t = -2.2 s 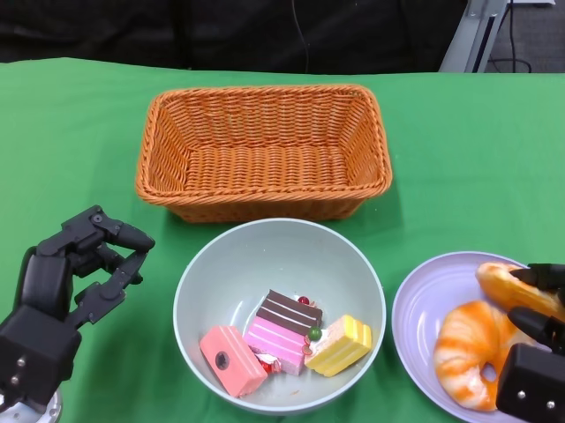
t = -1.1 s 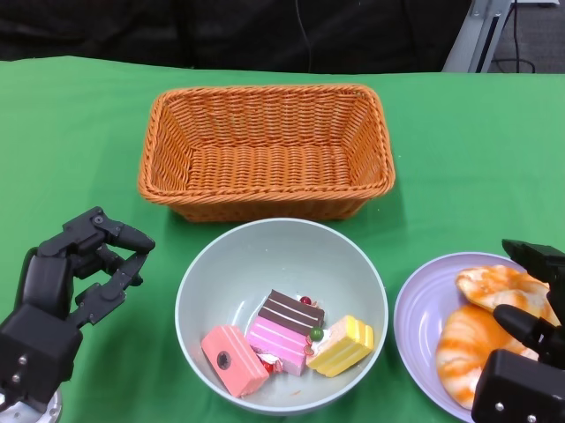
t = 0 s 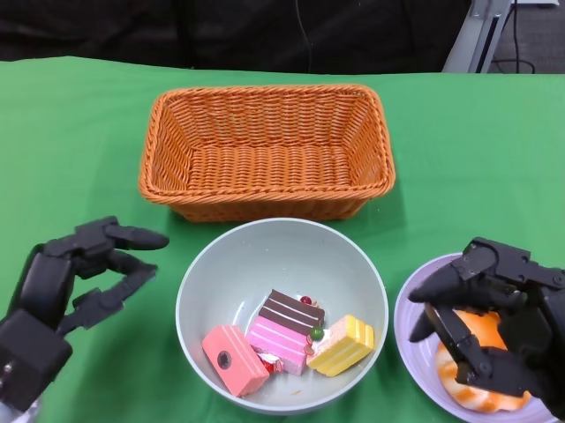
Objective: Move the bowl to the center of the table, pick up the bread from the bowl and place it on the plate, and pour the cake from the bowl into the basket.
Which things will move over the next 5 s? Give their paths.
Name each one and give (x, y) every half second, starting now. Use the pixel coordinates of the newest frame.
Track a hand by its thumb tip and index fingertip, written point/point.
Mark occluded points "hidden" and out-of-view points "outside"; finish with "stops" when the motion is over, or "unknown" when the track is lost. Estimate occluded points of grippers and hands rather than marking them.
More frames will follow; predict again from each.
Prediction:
pale blue-grey bowl: (281, 316) (281, 316) (281, 316) (281, 317) (281, 317) (280, 318) (278, 318) (276, 312) (272, 310) (267, 308) (264, 282)
salmon cake slice: (236, 360) (236, 360) (236, 360) (235, 360) (235, 360) (233, 360) (234, 358) (243, 351) (240, 351) (237, 351) (237, 326)
bright pink cake slice: (276, 345) (276, 345) (276, 346) (276, 346) (276, 346) (275, 347) (275, 345) (283, 331) (278, 328) (274, 324) (271, 301)
chocolate cake slice: (291, 315) (291, 315) (291, 315) (292, 315) (292, 316) (291, 318) (292, 315) (298, 300) (291, 296) (284, 293) (278, 269)
yellow cake slice: (340, 345) (340, 345) (340, 346) (339, 347) (339, 348) (337, 351) (335, 350) (337, 334) (334, 327) (330, 320) (329, 289)
left robot hand: (154, 269)/(168, 241) (150, 341)/(193, 294) (150, 387)/(210, 333) (158, 392)/(214, 352) (165, 397)/(218, 370) (176, 397)/(221, 380) (185, 395)/(227, 383) (182, 400)/(239, 377) (190, 395)/(234, 382) (198, 390)/(230, 387) (201, 366)/(228, 354)
right robot hand: (427, 306)/(410, 297) (434, 306)/(422, 299) (436, 307)/(427, 300) (431, 308)/(422, 301) (427, 310)/(418, 303) (423, 313)/(412, 305) (421, 314)/(406, 306) stops

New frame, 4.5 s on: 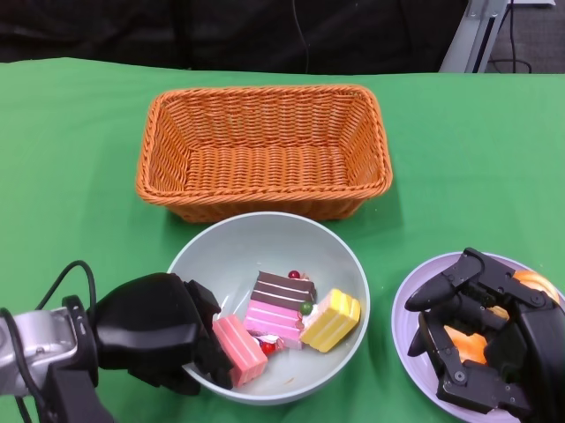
pale blue-grey bowl: (267, 308) (264, 282) (260, 255) (284, 182) (306, 102) (325, 73) (341, 62) (341, 57) (306, 80) (302, 93) (321, 60)
salmon cake slice: (237, 351) (237, 326) (238, 301) (261, 253) hidden hidden hidden hidden (256, 172) stops
bright pink cake slice: (274, 324) (271, 301) (268, 278) (300, 209) (320, 134) hidden hidden hidden hidden hidden hidden
chocolate cake slice: (284, 293) (278, 269) (271, 246) (302, 177) (314, 115) hidden hidden hidden hidden hidden hidden
yellow cake slice: (330, 320) (329, 289) (328, 259) (364, 174) (376, 74) (369, 41) hidden hidden hidden hidden hidden
left robot hand: (198, 390)/(230, 387) (201, 366)/(228, 354) (205, 342)/(226, 322) (234, 282)/(245, 246) (280, 189)/(284, 133) (325, 144)/(320, 79) (339, 93)/(311, 45) (338, 52)/(293, 28) (292, 52)/(258, 67) (275, 54)/(249, 84) (300, 37)/(264, 45)
right robot hand: (422, 315)/(406, 307) (423, 314)/(405, 306) (424, 314)/(404, 306) (417, 322)/(397, 314) (400, 348)/(379, 341) (391, 361)/(373, 355) (391, 362)/(373, 357) (391, 364)/(374, 358) (392, 365)/(375, 359) stops

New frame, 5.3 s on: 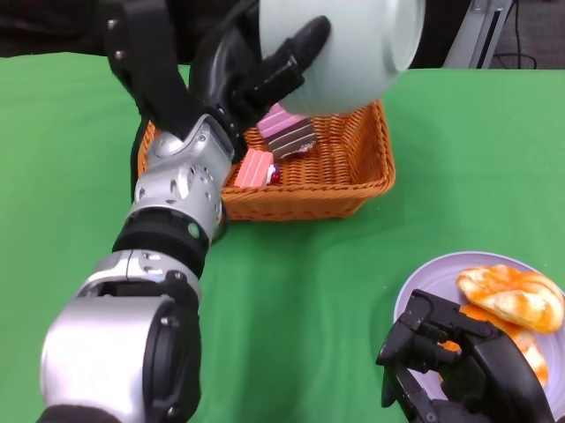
pale blue-grey bowl: (339, 25) (340, 4) (298, 84) (275, 161) (252, 237) (233, 298) (234, 296) (239, 290) (237, 290) (225, 287) (236, 287)
left robot hand: (327, 19)/(278, 4) (334, 78)/(313, 9) (267, 184)/(283, 148) (236, 256)/(249, 231) (205, 328)/(215, 314) (182, 385)/(189, 380) (186, 383)/(196, 375) (190, 388)/(216, 367) (172, 415)/(240, 349) (182, 402)/(253, 310) (215, 368)/(256, 329)
right robot hand: (393, 367)/(377, 362) (394, 368)/(378, 362) (401, 364)/(382, 360) (401, 362)/(383, 358) (402, 361)/(384, 356) (402, 360)/(385, 355) (401, 360)/(384, 356) (400, 361)/(382, 357) (396, 363)/(379, 359) (393, 366)/(375, 361) (398, 370)/(380, 365)

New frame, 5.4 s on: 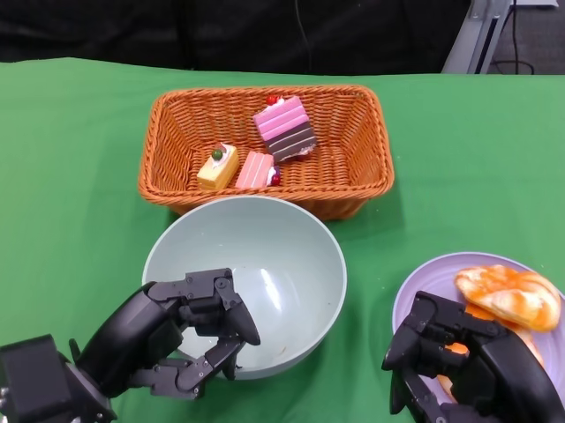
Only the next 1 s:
left robot hand: (241, 341)/(258, 344) (246, 347)/(263, 352) (251, 353)/(267, 360)
right robot hand: (402, 373)/(383, 368) (395, 380)/(377, 376) (388, 388)/(372, 384)

